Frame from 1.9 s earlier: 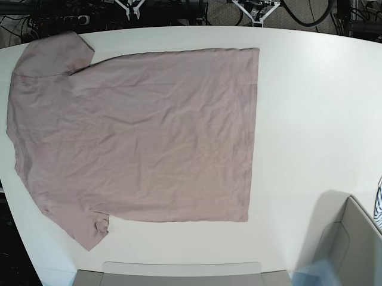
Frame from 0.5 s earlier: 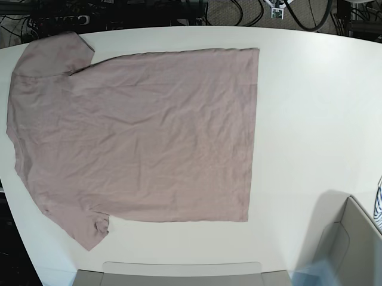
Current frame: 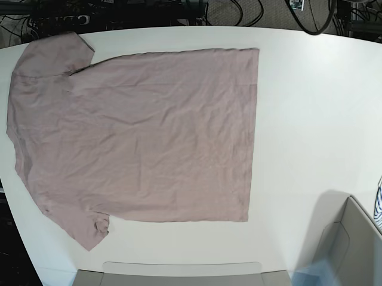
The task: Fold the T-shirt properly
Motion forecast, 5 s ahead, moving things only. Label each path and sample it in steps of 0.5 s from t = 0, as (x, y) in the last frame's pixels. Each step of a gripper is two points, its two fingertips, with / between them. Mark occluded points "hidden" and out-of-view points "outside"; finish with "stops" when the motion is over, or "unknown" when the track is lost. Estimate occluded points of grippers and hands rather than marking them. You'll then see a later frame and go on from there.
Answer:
dusty pink T-shirt: (130, 136) (130, 136) (130, 136) (130, 136) (130, 136) (130, 136) (130, 137) (131, 137) (131, 137) (131, 137) (152, 130)
robot's left gripper: outside (301, 13)/(301, 13) (282, 55)/(282, 55) (252, 75)/(251, 75) (250, 74)/(250, 74) (250, 75)/(250, 75) (250, 75)/(250, 75) (262, 71)/(254, 72) (262, 57)/(255, 58) (245, 57)/(241, 57) (278, 53)/(278, 53)
robot's right gripper: outside (111, 13)/(111, 13) (103, 61)/(103, 61) (61, 85)/(50, 84) (20, 61)/(12, 56) (18, 57)/(11, 52) (35, 66)/(28, 61) (53, 65)/(46, 61) (52, 65)/(45, 62) (50, 67)/(47, 65) (49, 63)/(48, 63)

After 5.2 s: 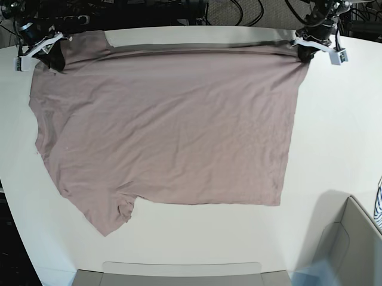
dusty pink T-shirt: (163, 126) (162, 132) (162, 138) (161, 145) (163, 149) (164, 151) (163, 151) (162, 151) (165, 149) (165, 144) (165, 144)
robot's left gripper: (299, 55)/(299, 55) (295, 71)/(294, 72) (293, 95)/(293, 95) (293, 114)/(292, 114) (288, 126)/(288, 126) (288, 130)/(287, 131) (295, 122)/(295, 122) (268, 110)/(267, 110) (277, 84)/(276, 84) (289, 67)/(288, 67) (266, 125)/(266, 125)
robot's right gripper: (58, 70)/(57, 70) (55, 80)/(54, 80) (60, 102)/(59, 102) (68, 122)/(67, 122) (74, 138)/(73, 138) (77, 146)/(70, 147) (60, 143)/(48, 144) (61, 113)/(61, 113) (73, 102)/(73, 102) (72, 87)/(72, 87) (73, 89)/(72, 89)

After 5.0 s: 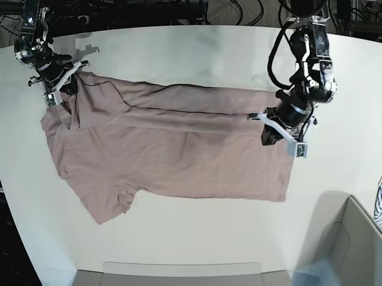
dusty pink T-shirt: (165, 144) (169, 142) (173, 140) (177, 138) (177, 138) (177, 138) (178, 136) (186, 120) (195, 103) stops
robot's left gripper: (266, 125)/(266, 125) (273, 99)/(273, 99) (289, 69)/(288, 69) (302, 87)/(302, 87) (319, 85)/(314, 89) (306, 89)/(302, 93) (303, 91)/(303, 91) (321, 59)/(321, 59) (331, 51)/(330, 51) (336, 67)/(331, 69) (335, 94)/(330, 97)
robot's right gripper: (73, 89)/(72, 89) (72, 90)/(72, 91) (82, 93)/(82, 93) (82, 93)/(82, 93) (83, 93)/(83, 93) (83, 93)/(83, 93) (83, 92)/(83, 92) (90, 73)/(89, 74) (96, 62)/(96, 62) (81, 71)/(81, 71) (84, 140)/(83, 140)

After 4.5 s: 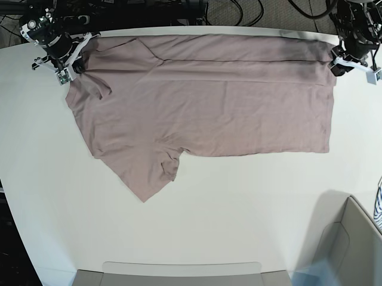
robot's left gripper: (336, 67)/(331, 69) (335, 94)/(330, 97) (331, 97)/(326, 100) (330, 97)/(325, 99) (330, 97)/(325, 99) (330, 97)/(325, 99) (323, 96)/(317, 98) (322, 96)/(317, 98) (320, 97)/(314, 99) stops
robot's right gripper: (81, 71)/(81, 71) (84, 140)/(83, 140) (101, 143)/(101, 143) (118, 112)/(105, 119) (113, 99)/(100, 100) (106, 93)/(94, 92) (113, 97)/(102, 95) (110, 97)/(110, 97) (113, 81)/(113, 81) (115, 66)/(114, 66) (115, 63)/(114, 63)

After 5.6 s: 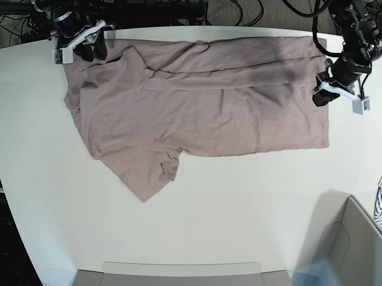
robot's right gripper: (102, 60)/(91, 60) (92, 81)/(82, 82) (86, 76)/(76, 76) (82, 77)/(82, 77) (84, 79)/(83, 79) (73, 63)/(72, 63) (72, 62)/(70, 62) (79, 145)/(66, 147) (109, 143)/(98, 146) (107, 149)/(94, 153) (107, 167)/(95, 169)

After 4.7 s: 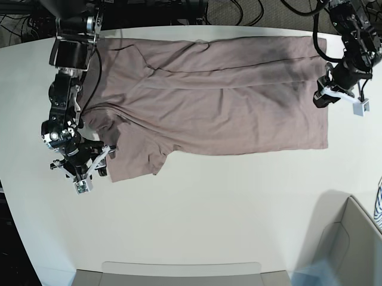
dusty pink T-shirt: (195, 99) (195, 99) (195, 99) (196, 99) (196, 99) (195, 99) (194, 101) (193, 100) (194, 88) (191, 80) (190, 75)
robot's left gripper: (318, 99)/(313, 101) (318, 99)/(313, 101) (333, 128)/(327, 130) (329, 133)/(322, 135) (324, 133)/(317, 135) (308, 133)/(307, 133) (324, 140)/(323, 140) (326, 130)/(326, 130) (331, 115)/(331, 115) (331, 101)/(331, 101) (330, 87)/(329, 87)
robot's right gripper: (103, 174)/(90, 177) (110, 163)/(99, 164) (132, 161)/(121, 163) (130, 159)/(119, 162) (130, 159)/(119, 161) (123, 161)/(123, 162) (121, 189)/(121, 189) (120, 173)/(120, 174) (98, 149)/(97, 149) (84, 129)/(83, 129) (80, 105)/(79, 105)

